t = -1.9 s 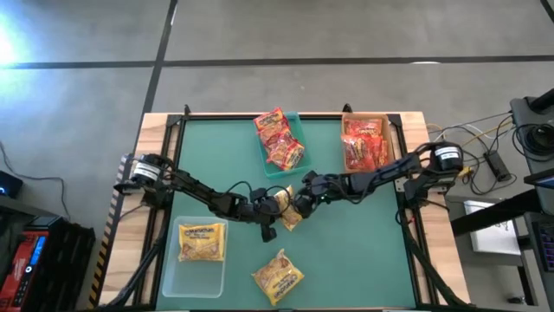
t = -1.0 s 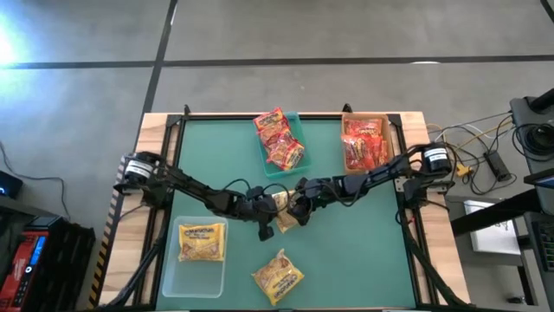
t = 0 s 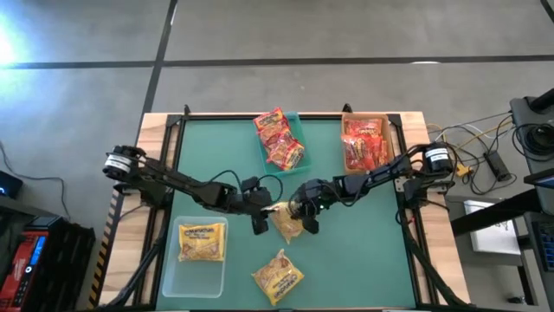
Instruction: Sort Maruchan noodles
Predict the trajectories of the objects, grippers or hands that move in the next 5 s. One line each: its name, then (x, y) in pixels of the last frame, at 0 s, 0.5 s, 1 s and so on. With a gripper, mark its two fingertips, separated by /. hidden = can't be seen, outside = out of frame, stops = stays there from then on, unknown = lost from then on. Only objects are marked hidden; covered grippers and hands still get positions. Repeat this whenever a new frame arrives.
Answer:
robot's left gripper: (273, 203)/(275, 209) (277, 214)/(277, 221) (274, 209)/(274, 216) (272, 205)/(273, 212) (278, 204)/(279, 215) (281, 201)/(282, 214) (274, 198)/(276, 210) (271, 203)/(272, 214) (281, 204)/(280, 216) (284, 207)/(283, 219) (285, 215)/(284, 221)

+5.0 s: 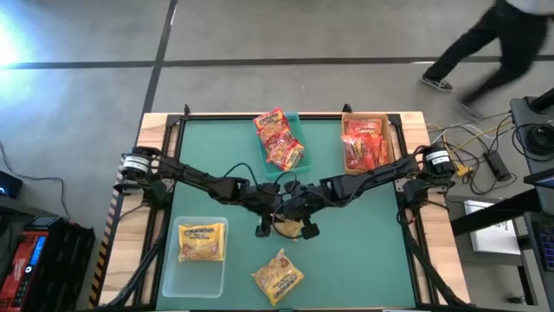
yellow Maruchan noodle packet: (289, 224) (279, 230) (268, 236) (254, 243) (226, 252) (198, 261) (195, 268) stops
yellow Maruchan noodle packet: (278, 277) (278, 277) (278, 277) (278, 277) (278, 277) (278, 277) (278, 277) (278, 277) (276, 273) (274, 267) (264, 251)
robot's left gripper: (285, 215)/(284, 221) (283, 218)/(283, 218) (278, 214)/(278, 214) (248, 240)/(248, 241) (193, 258)/(193, 258) (177, 259)/(177, 259) (200, 230)/(200, 230) (231, 205)/(231, 205) (239, 212)/(239, 212) (238, 218)/(238, 218) (238, 218)/(238, 218)
robot's right gripper: (285, 217)/(285, 217) (297, 218)/(297, 218) (306, 215)/(306, 214) (309, 210)/(309, 209) (304, 211)/(304, 210) (303, 211)/(304, 210) (303, 214)/(304, 214) (291, 256)/(291, 255) (282, 286)/(282, 285) (280, 294)/(280, 294) (281, 251)/(281, 251)

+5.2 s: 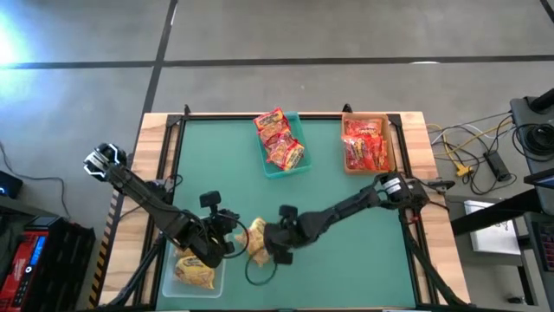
yellow Maruchan noodle packet: (258, 241) (257, 240) (258, 240) (258, 235) (259, 228) (262, 218) (268, 212) stops
robot's left gripper: (239, 216)/(239, 216) (236, 224)/(236, 225) (237, 216)/(238, 224) (229, 195)/(231, 202) (238, 208)/(240, 215) (239, 205)/(241, 212) (248, 203)/(250, 210) (256, 226)/(256, 233) (258, 213)/(259, 217) (252, 203)/(254, 206) (251, 202)/(254, 204)
robot's right gripper: (277, 235)/(277, 235) (266, 252)/(266, 252) (274, 250)/(274, 249) (261, 259)/(261, 258) (270, 242)/(270, 242) (284, 213)/(284, 213) (292, 210)/(292, 210) (300, 208)/(300, 207) (285, 214)/(285, 214) (276, 213)/(276, 213) (278, 217)/(278, 216)

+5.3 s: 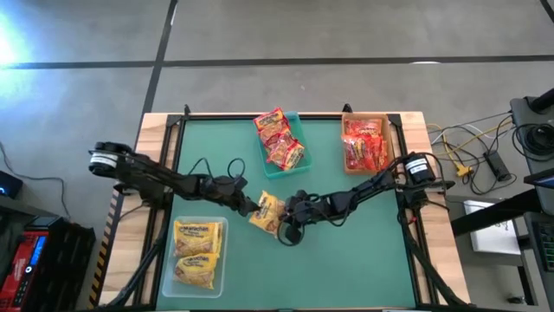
robot's left gripper: (257, 207)/(260, 209) (263, 206)/(267, 208) (267, 210)/(270, 213) (264, 207)/(266, 210) (269, 204)/(271, 207) (270, 206)/(273, 209) (270, 206)/(273, 209) (272, 208)/(274, 211) (273, 208)/(275, 211) stops

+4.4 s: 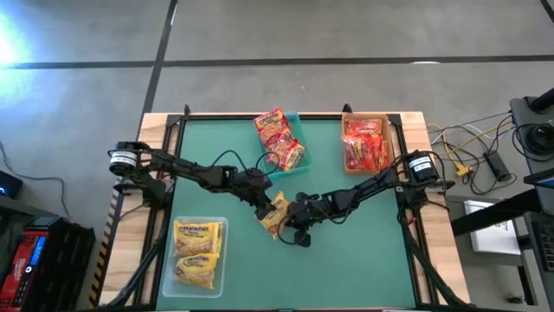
yellow Maruchan noodle packet: (277, 216) (276, 217) (275, 219) (274, 220) (270, 220) (267, 219) (264, 218) (265, 218) (265, 218) (266, 222) (266, 227)
robot's left gripper: (273, 206)/(275, 210) (273, 204)/(278, 211) (275, 208)/(279, 214) (274, 211)/(275, 214) (270, 209)/(271, 212) (263, 202)/(264, 205) (255, 201)/(256, 204) (245, 201)/(249, 208) (255, 198)/(260, 210) (259, 201)/(264, 213) (263, 212)/(265, 221)
robot's right gripper: (286, 224)/(286, 223) (286, 224)/(286, 224) (286, 224)/(286, 224) (286, 224)/(286, 224) (285, 215)/(285, 215) (285, 210)/(285, 210) (291, 206)/(291, 205) stops

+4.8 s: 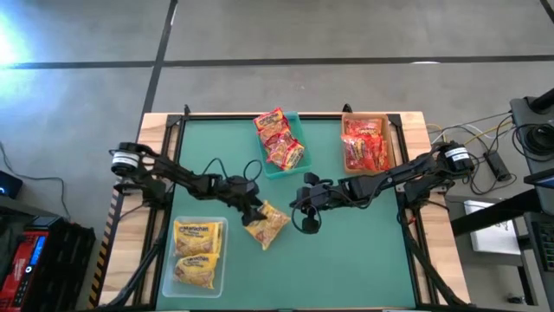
yellow Maruchan noodle packet: (267, 225) (264, 230) (262, 234) (238, 241) (205, 256) (197, 268) stops
robot's left gripper: (263, 207)/(266, 219) (264, 220)/(264, 222) (264, 225)/(264, 225) (240, 229)/(240, 229) (198, 247)/(198, 247) (194, 256)/(194, 257) (197, 236)/(197, 238) (214, 205)/(214, 206) (225, 192)/(225, 193) (228, 179)/(228, 179) (229, 177)/(229, 177)

